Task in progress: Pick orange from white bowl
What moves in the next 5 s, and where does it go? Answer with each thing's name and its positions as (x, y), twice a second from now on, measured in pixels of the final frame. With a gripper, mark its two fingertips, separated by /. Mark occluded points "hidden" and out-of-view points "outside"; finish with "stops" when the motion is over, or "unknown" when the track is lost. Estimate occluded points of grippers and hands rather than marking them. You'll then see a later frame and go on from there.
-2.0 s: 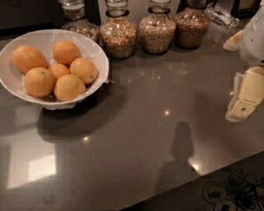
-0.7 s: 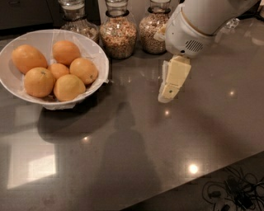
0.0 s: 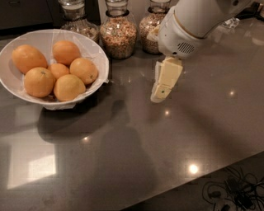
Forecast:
robot gripper: (154, 100)/(148, 37) (121, 89)/(109, 24) (89, 75)/(66, 7) (72, 72)/(48, 3) (66, 71)/(39, 1) (52, 67)/(28, 2) (47, 63)/(34, 2) (40, 62)/(34, 3) (34, 61)/(34, 4) (29, 67)/(32, 16) (25, 71)/(29, 25)

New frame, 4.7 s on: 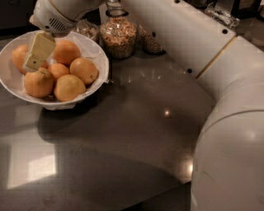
robot gripper: (28, 70)/(31, 21) (23, 71)/(27, 27) (19, 73)/(24, 33) (17, 75)/(25, 34) (13, 74)/(23, 36) (13, 74)/(23, 37) (13, 73)/(23, 38) (13, 73)/(24, 38) (15, 74)/(26, 42) (17, 72)/(25, 45) (17, 71)/(25, 46)

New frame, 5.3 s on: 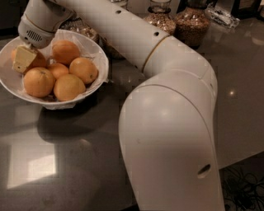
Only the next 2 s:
large oval orange: (28, 60) (29, 57) (27, 51) (32, 43) (43, 39)
robot gripper: (17, 71)/(25, 46) (18, 68)/(24, 43) (17, 60)/(19, 35) (24, 54)/(22, 26) (37, 49)/(31, 21)

